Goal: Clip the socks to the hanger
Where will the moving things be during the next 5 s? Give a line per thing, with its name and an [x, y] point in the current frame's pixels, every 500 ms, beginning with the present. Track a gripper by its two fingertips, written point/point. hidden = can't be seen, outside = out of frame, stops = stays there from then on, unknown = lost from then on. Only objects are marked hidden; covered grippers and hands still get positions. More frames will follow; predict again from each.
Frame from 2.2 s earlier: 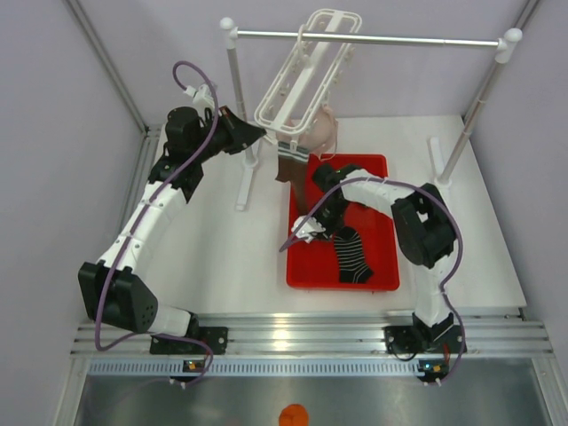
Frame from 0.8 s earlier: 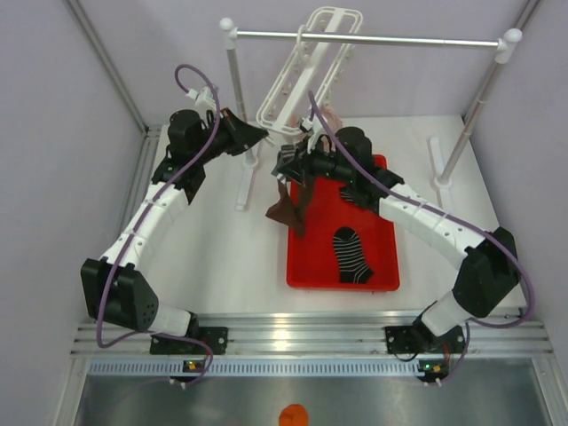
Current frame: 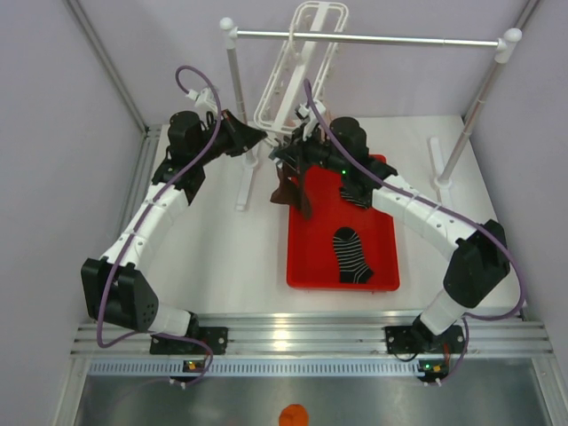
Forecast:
brown sock with striped cuff: [303, 176] [303, 177] [303, 176] [308, 173] [323, 169] [344, 159] [341, 158] [341, 158] [347, 151] [356, 140] [358, 140]
brown sock with striped cuff: [285, 181] [284, 181] [284, 180] [289, 173] [305, 160] [321, 154] [320, 155] [319, 157] [327, 153] [339, 143] [345, 142]
pink mesh garment: [311, 127] [308, 126] [306, 126] [293, 124] [287, 126] [290, 130] [291, 126] [293, 127] [298, 126] [303, 121] [300, 125]
robot's left gripper: [264, 134]/[265, 134] [264, 134]/[264, 134] [262, 137]/[267, 135] [259, 139]/[269, 137] [251, 134]/[260, 135] [268, 134]/[277, 145] [290, 126]/[297, 143] [287, 122]/[296, 138] [288, 118]/[296, 133] [274, 118]/[285, 131] [253, 110]/[267, 119]
robot's right gripper: [276, 152]/[277, 152] [276, 152]/[276, 152] [275, 153]/[275, 152] [283, 147]/[283, 147] [313, 133]/[314, 133] [329, 126]/[329, 126] [327, 128]/[328, 127] [326, 129]/[326, 129] [336, 127]/[337, 127] [351, 110]/[352, 110] [355, 109]/[356, 109]

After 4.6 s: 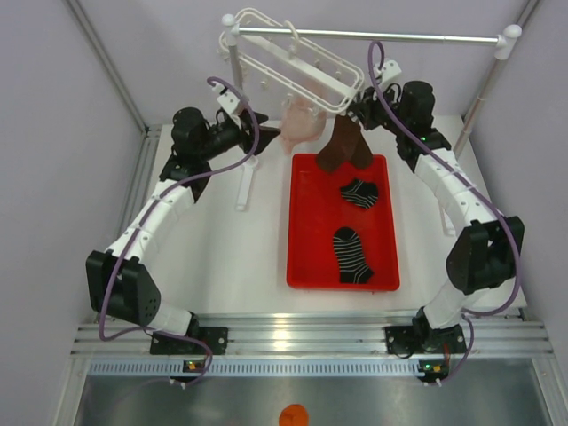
white clip hanger: [293, 64] [296, 69] [308, 72] [316, 72] [316, 70] [313, 72] [312, 72] [309, 71] [307, 69] [316, 68] [315, 68]
brown sock with striped cuff: [357, 139] [358, 140] [373, 131] [383, 124] [382, 121] [381, 120] [369, 150] [359, 168] [359, 160] [369, 146] [370, 143]
brown sock with striped cuff: [338, 142] [347, 142] [364, 136] [374, 130] [373, 126] [372, 126] [368, 138] [365, 144] [363, 139] [364, 128] [365, 126]
pink mesh garment: [303, 120] [299, 126] [312, 129] [321, 128] [320, 125] [316, 127] [318, 129] [319, 128] [317, 126] stops
robot's left gripper: [268, 117]/[280, 130] [248, 104]/[263, 113] [253, 101]/[267, 109] [278, 99]/[290, 113] [292, 96]/[304, 113] [302, 102]/[305, 107] [306, 108]/[307, 109] [296, 103]/[303, 112] [265, 96]/[275, 101] [278, 103]/[288, 110] [299, 97]/[308, 107]
robot's right gripper: [353, 106]/[353, 105] [360, 108]/[360, 107] [391, 91]/[392, 90] [391, 84]/[391, 84] [391, 80]/[392, 80] [385, 82]/[388, 81] [382, 106]/[393, 100] [365, 118]/[380, 107] [364, 110]/[377, 99] [380, 88]/[394, 77] [376, 88]/[390, 78]

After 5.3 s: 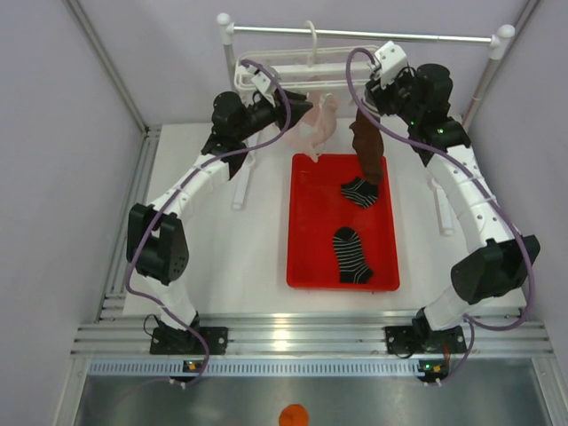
white clip hanger: [312, 69] [306, 73] [303, 72] [299, 71] [298, 71] [299, 70] [300, 69] [307, 71] [323, 70] [330, 77] [327, 89]
brown sock with striped cuff: [370, 142] [361, 158] [356, 157] [351, 155] [352, 157] [354, 160] [356, 157] [369, 152] [383, 146] [390, 145] [390, 146]
brown sock with striped cuff: [365, 126] [367, 138] [365, 139] [363, 140] [361, 140] [360, 140] [361, 139] [364, 136] [370, 133] stops
pink mesh garment: [312, 123] [321, 128] [314, 129] [307, 129] [308, 127] [308, 126] [312, 123] [315, 126] [328, 123] [333, 127] [331, 141]
white and metal drying rack: [354, 94] [352, 94] [349, 94] [347, 94] [346, 94] [346, 94] [346, 94] [346, 94] [346, 93] [353, 100] [359, 107]
robot's left gripper: [305, 97]/[311, 103] [305, 96]/[309, 100] [299, 99]/[307, 107] [244, 91]/[257, 96] [229, 81]/[244, 85] [230, 81]/[244, 84] [214, 77]/[230, 78] [213, 79]/[231, 79] [215, 74]/[231, 75] [228, 86]/[242, 90] [232, 99]/[246, 106]
robot's right gripper: [374, 89]/[388, 78] [363, 110]/[375, 99] [363, 103]/[370, 98] [374, 95]/[375, 95] [365, 108]/[379, 98] [361, 109]/[374, 98] [362, 103]/[363, 101] [377, 95]/[379, 94] [397, 90]/[399, 89] [403, 88]/[406, 86] [402, 87]/[405, 85]

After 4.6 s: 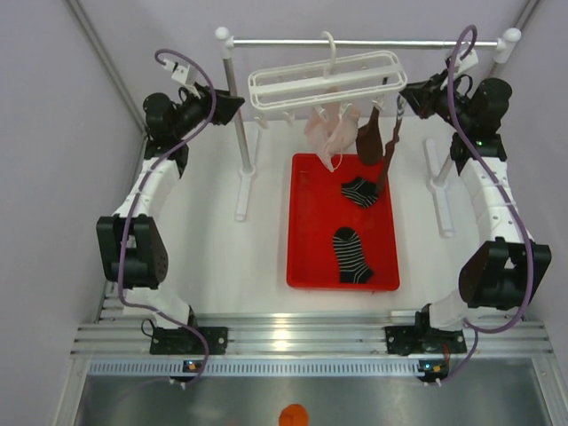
brown sock with striped cuff: [390, 146] [390, 146] [389, 146] [388, 146] [386, 146] [386, 147] [381, 149] [373, 150] stops
pink mesh garment: [332, 131] [330, 145] [330, 133] [326, 136] [329, 132] [329, 130] [326, 133] [327, 130] [326, 133] [325, 143] [331, 139]
robot's left gripper: [231, 92]/[244, 98] [226, 92]/[242, 98] [221, 58]/[239, 64] [216, 85]/[236, 94] [256, 123]/[274, 137] [268, 110]/[290, 119] [280, 105]/[286, 108] [287, 107]/[291, 109] [283, 105]/[286, 106] [288, 103]/[290, 104] [292, 108]/[294, 109]
robot's right gripper: [403, 87]/[406, 86] [401, 87]/[404, 85] [400, 87]/[402, 86] [397, 88]/[400, 87] [394, 89]/[397, 87] [394, 91]/[397, 89] [391, 96]/[398, 92] [389, 122]/[405, 108] [332, 134]/[338, 123] [296, 126]/[304, 117] [287, 124]/[292, 117]

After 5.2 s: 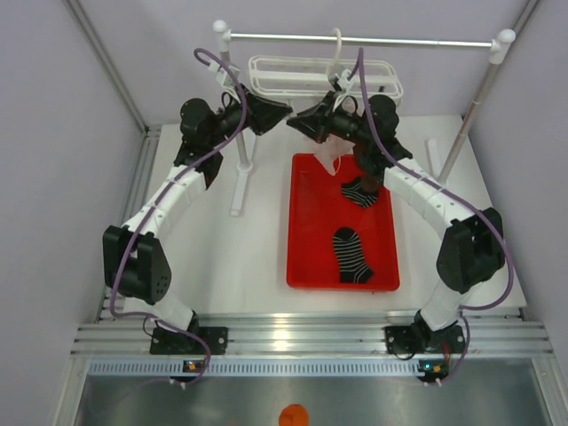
pink mesh garment: [335, 138] [333, 137] [324, 140] [329, 139] [323, 138] [324, 128] [326, 134] [324, 132] [329, 139] [323, 134] [319, 131]
robot's left gripper: [289, 107]/[292, 108] [274, 111]/[285, 116] [269, 104]/[278, 114] [277, 103]/[284, 114] [281, 102]/[284, 106] stops
robot's right gripper: [287, 120]/[288, 119] [282, 118]/[283, 117] [282, 124]/[282, 123] [279, 126]/[280, 125] [279, 126]/[279, 126] [282, 135]/[288, 125] [285, 119]/[293, 107] [282, 122]/[283, 119] stops

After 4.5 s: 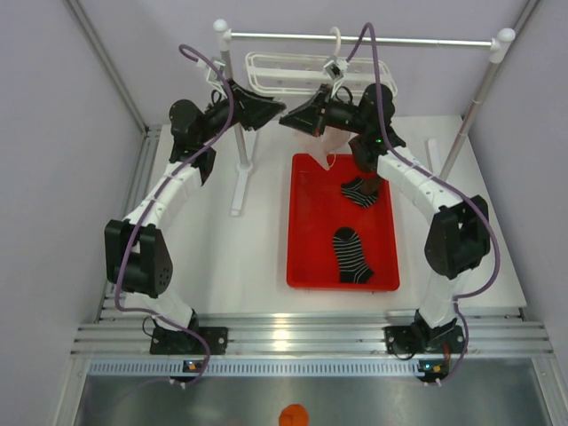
white clip hanger: [321, 76] [317, 75] [314, 73] [312, 73] [316, 75] [319, 77] [319, 77] [313, 73] [309, 71] [315, 73] [319, 76]
brown sock with striped cuff: [363, 138] [361, 136] [359, 135] [359, 134] [361, 136] [363, 137] [363, 138] [360, 135] [361, 134] [368, 135] [375, 137]
pink mesh garment: [322, 133] [318, 131] [315, 128] [314, 127] [317, 130] [320, 133] [321, 134] [314, 124] [310, 117] [309, 122] [319, 129]
robot's left gripper: [280, 99]/[284, 104] [280, 100]/[283, 102] [279, 100]/[281, 102] [279, 102]/[282, 104] [279, 101]/[281, 103] [273, 97]/[278, 99] [273, 99]/[278, 101] [274, 100]/[277, 101] [273, 100]/[275, 100] stops
robot's right gripper: [281, 119]/[281, 118] [282, 120]/[282, 119] [285, 127]/[291, 118] [284, 119]/[289, 112] [284, 114]/[285, 113] [285, 114]/[286, 113] [285, 113]/[285, 112] [283, 118]/[287, 112] [294, 137]/[303, 125] [286, 127]/[299, 108] [314, 147]/[325, 129]

